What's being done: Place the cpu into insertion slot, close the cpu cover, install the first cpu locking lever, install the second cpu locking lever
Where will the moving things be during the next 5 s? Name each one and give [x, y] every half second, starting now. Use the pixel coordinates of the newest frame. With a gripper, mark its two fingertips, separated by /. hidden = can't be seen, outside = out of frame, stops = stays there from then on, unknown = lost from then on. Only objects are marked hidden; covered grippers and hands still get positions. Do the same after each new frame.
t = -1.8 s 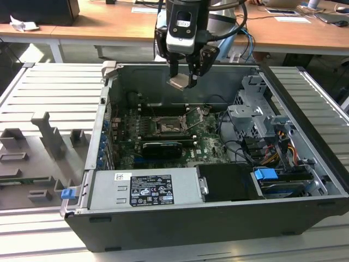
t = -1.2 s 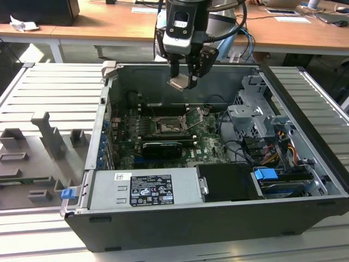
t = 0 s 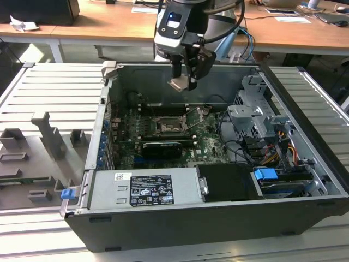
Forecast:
silver square CPU chip: [181, 83] [181, 84] [182, 84] [182, 85] [182, 85] [181, 89] [181, 92] [181, 96] [181, 97] stops
gripper: [191, 90]/[178, 80] [190, 91]/[179, 81] [190, 93]/[180, 82] [189, 94]/[181, 82] [189, 94]/[182, 83] [188, 98]/[182, 86] [187, 102]/[183, 90] [186, 104]/[183, 92] [186, 106]/[183, 94] stops

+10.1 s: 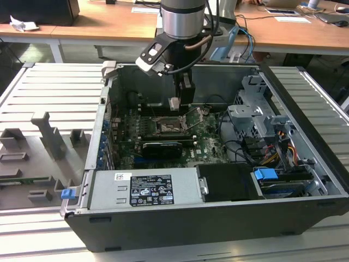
silver square CPU chip: [179, 104] [179, 104] [179, 106] [178, 109] [175, 111] [174, 113] [173, 115] [173, 116] [172, 118] stops
gripper: [184, 112]/[180, 100] [183, 113]/[180, 101] [184, 115]/[181, 103] [181, 118]/[179, 106] [177, 120]/[175, 108] [176, 120]/[174, 109] [176, 123]/[174, 111] [176, 124]/[174, 112] [175, 126]/[173, 114] stops

